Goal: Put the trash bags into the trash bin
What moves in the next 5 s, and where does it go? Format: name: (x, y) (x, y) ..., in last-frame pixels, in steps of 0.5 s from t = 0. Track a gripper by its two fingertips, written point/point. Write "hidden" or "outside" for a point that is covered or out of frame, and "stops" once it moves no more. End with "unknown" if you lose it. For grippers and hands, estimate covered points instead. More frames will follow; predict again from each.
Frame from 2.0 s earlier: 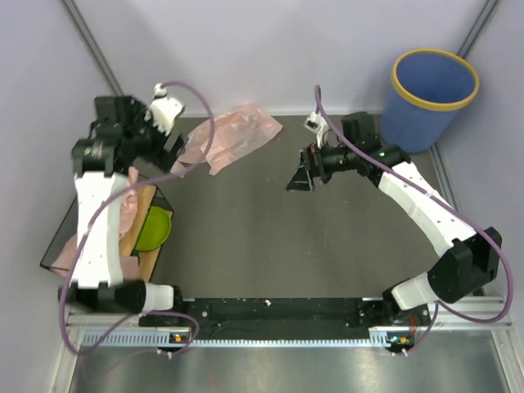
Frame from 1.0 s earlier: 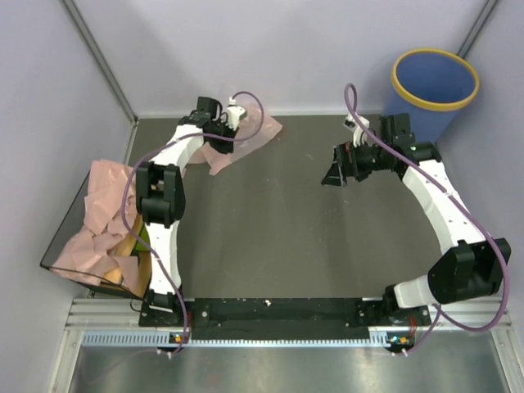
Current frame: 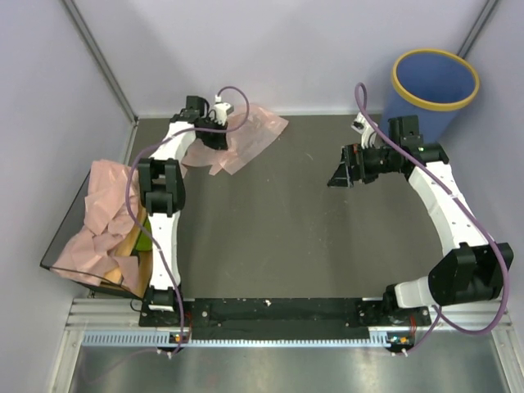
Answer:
pink plastic trash bag: (238, 140) (279, 207) (277, 256) (277, 257) (276, 257) (275, 249) (275, 248) (277, 252) (276, 261) stops
robot's left gripper: (228, 148)/(228, 148) (267, 227)/(267, 227) (244, 238)/(243, 255) (233, 189)/(241, 199) (230, 189)/(238, 197) (230, 192)/(240, 201) (255, 189)/(260, 219) (272, 197)/(275, 221) (281, 224)/(281, 224) (278, 229)/(278, 229) (278, 232)/(278, 232)
robot's right gripper: (328, 184)/(345, 179) (331, 186)/(349, 180) (316, 199)/(332, 194) (282, 191)/(299, 184) (272, 197)/(283, 187) (278, 186)/(278, 186) (283, 195)/(283, 195) (288, 199)/(288, 199) (289, 223)/(296, 209) (280, 224)/(282, 225) (272, 215)/(271, 218)

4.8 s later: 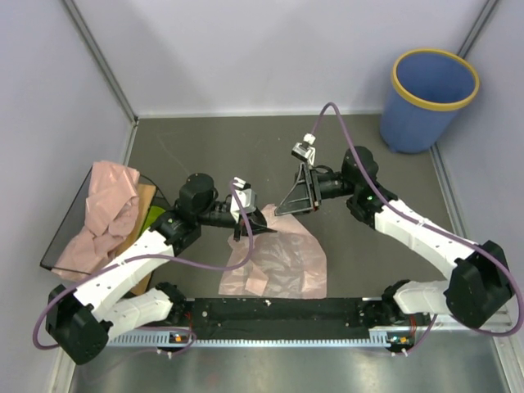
pink plastic trash bag: (275, 260) (276, 263) (275, 259) (274, 254) (275, 254) (275, 255) (274, 251) (273, 249) (270, 248) stops
robot's left gripper: (278, 230)/(278, 230) (277, 243)/(277, 243) (274, 245)/(274, 245) (275, 234)/(275, 234) (269, 234)/(269, 250) (267, 201)/(272, 222) (276, 180)/(290, 202) (283, 188)/(284, 189) (271, 187)/(271, 187) (275, 202)/(275, 202) (274, 201)/(274, 201)
robot's right gripper: (275, 212)/(274, 215) (262, 217)/(262, 219) (263, 202)/(263, 202) (275, 188)/(275, 188) (283, 192)/(283, 192) (282, 200)/(282, 200) (277, 190)/(277, 190) (277, 185)/(277, 185) (282, 195)/(287, 190) (293, 199)/(296, 193) (300, 219)/(301, 208)

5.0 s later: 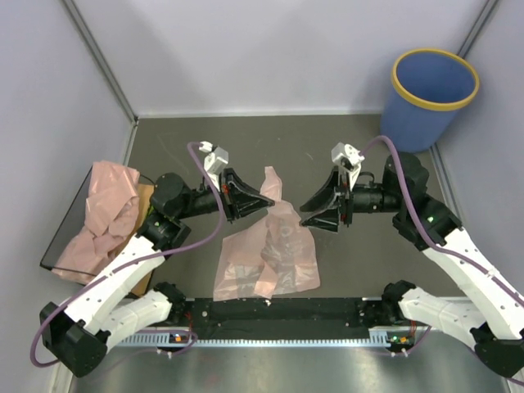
robot's left gripper: (274, 201)/(274, 201) (275, 203)/(275, 203) (275, 204)/(275, 204) (275, 203)/(275, 203) (277, 203)/(277, 203) (276, 202)/(276, 202) (252, 193)/(256, 213) (274, 211)/(276, 227) (280, 220)/(280, 220) (282, 228)/(282, 228) (277, 233)/(277, 233)
robot's right gripper: (300, 221)/(300, 209) (293, 231)/(292, 216) (291, 224)/(292, 209) (286, 222)/(286, 212) (276, 214)/(277, 208) (271, 206)/(271, 206) (274, 211)/(274, 211) (274, 212)/(274, 212) (266, 214)/(266, 209) (259, 202)/(259, 200) (263, 185)/(263, 183)

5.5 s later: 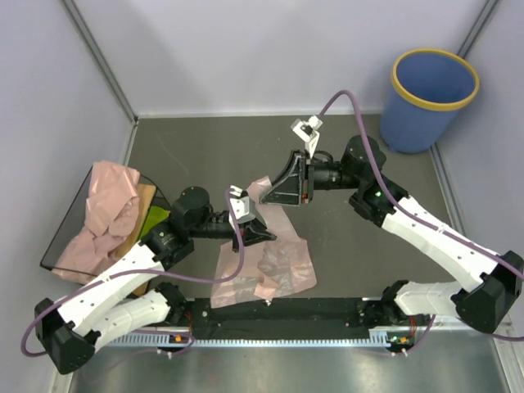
pink plastic trash bag: (265, 255) (266, 257) (265, 256) (268, 254) (275, 254) (280, 255) (282, 255) (282, 256) (280, 254) (279, 251) (280, 249)
robot's left gripper: (277, 237)/(277, 237) (277, 245)/(277, 245) (268, 240)/(268, 241) (254, 206)/(262, 230) (272, 188)/(280, 207) (277, 184)/(284, 205) (288, 191)/(294, 213) (285, 196)/(292, 218) (280, 209)/(280, 209) (254, 190)/(265, 215) (279, 247)/(268, 271)
robot's right gripper: (260, 200)/(259, 197) (252, 208)/(251, 205) (265, 187)/(265, 187) (279, 191)/(279, 191) (280, 195)/(280, 195) (281, 194)/(281, 194) (282, 193)/(282, 193) (283, 195)/(283, 195) (292, 200)/(292, 200) (316, 161)/(316, 161) (311, 167)/(311, 167)

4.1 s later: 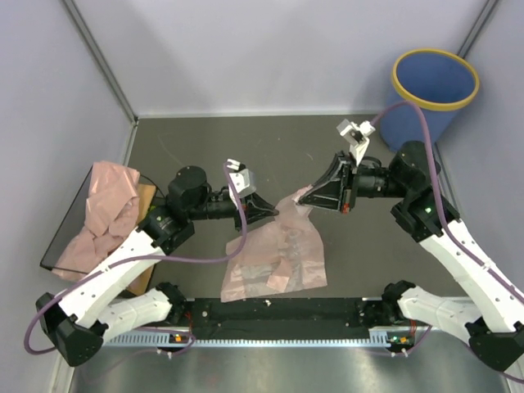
pink plastic trash bag: (279, 253) (280, 251) (280, 249) (280, 247) (278, 248) (278, 244) (288, 254) (293, 275) (291, 279) stops
robot's left gripper: (279, 211)/(279, 211) (253, 197)/(262, 224) (279, 251)/(267, 273) (290, 256)/(273, 276) (282, 261)/(282, 261) (221, 156)/(221, 156) (223, 156)/(237, 179) (294, 195)/(293, 218) (318, 213)/(310, 233) (322, 217)/(316, 231) (324, 209)/(315, 225)
robot's right gripper: (297, 199)/(297, 199) (316, 161)/(316, 161) (311, 169)/(311, 169) (308, 177)/(308, 177) (307, 179)/(307, 179) (315, 186)/(315, 186) (309, 202)/(309, 202) (308, 223)/(308, 223) stops

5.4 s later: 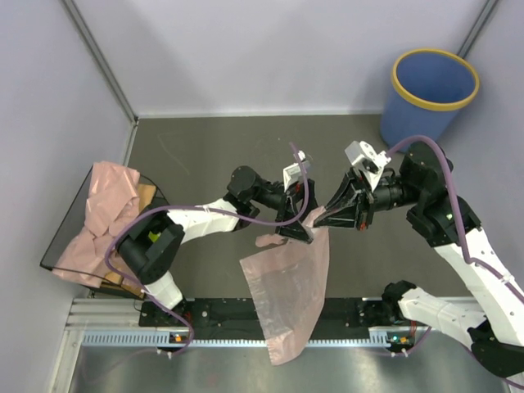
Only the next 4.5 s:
pink plastic trash bag: (291, 285) (297, 278) (304, 259) (307, 261) (309, 264) (310, 266) stops
robot's left gripper: (327, 228)/(315, 241) (316, 233)/(311, 244) (281, 207)/(282, 210) (283, 186)/(288, 204) (319, 204)/(322, 225) (319, 213)/(318, 234) (320, 204)/(317, 228) (330, 208)/(328, 230) (328, 220)/(327, 244) (306, 216)/(306, 227)
robot's right gripper: (310, 223)/(310, 223) (314, 216)/(314, 216) (323, 199)/(323, 199) (319, 214)/(319, 214) (320, 223)/(320, 223) (320, 223)/(320, 223) (320, 223)/(320, 223) (319, 222)/(319, 222) (318, 218)/(318, 218) (319, 214)/(319, 214)

